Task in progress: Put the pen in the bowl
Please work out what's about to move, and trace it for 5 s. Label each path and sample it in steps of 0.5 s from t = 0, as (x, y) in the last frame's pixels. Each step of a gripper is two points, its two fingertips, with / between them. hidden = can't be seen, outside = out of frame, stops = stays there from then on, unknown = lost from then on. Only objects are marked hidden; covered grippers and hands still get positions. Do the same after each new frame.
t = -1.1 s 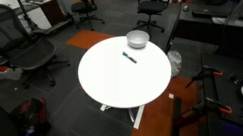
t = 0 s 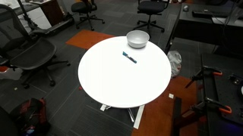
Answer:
gripper: outside/(241, 6) (192, 2)/(194, 10) (166, 10)/(161, 18) (154, 24)/(147, 32) (148, 34)/(140, 42) (141, 41)/(132, 47) (136, 42)/(126, 48) (133, 46)/(123, 51) (133, 50)/(123, 56) (134, 54)/(125, 60) (129, 57)/(125, 60)

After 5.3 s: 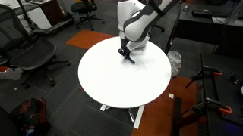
teal marker pen: (128, 58) (124, 46) (123, 33) (127, 24) (132, 25) (134, 30) (136, 36) (137, 39) stops
gripper: (128, 57)/(126, 58) (125, 49)/(123, 50) (121, 29)/(119, 30) (127, 22)/(124, 22) (133, 23)/(130, 24) (134, 29)/(132, 30) (135, 32)/(131, 33) (136, 22)/(126, 24) (137, 7)/(124, 8) outside outside

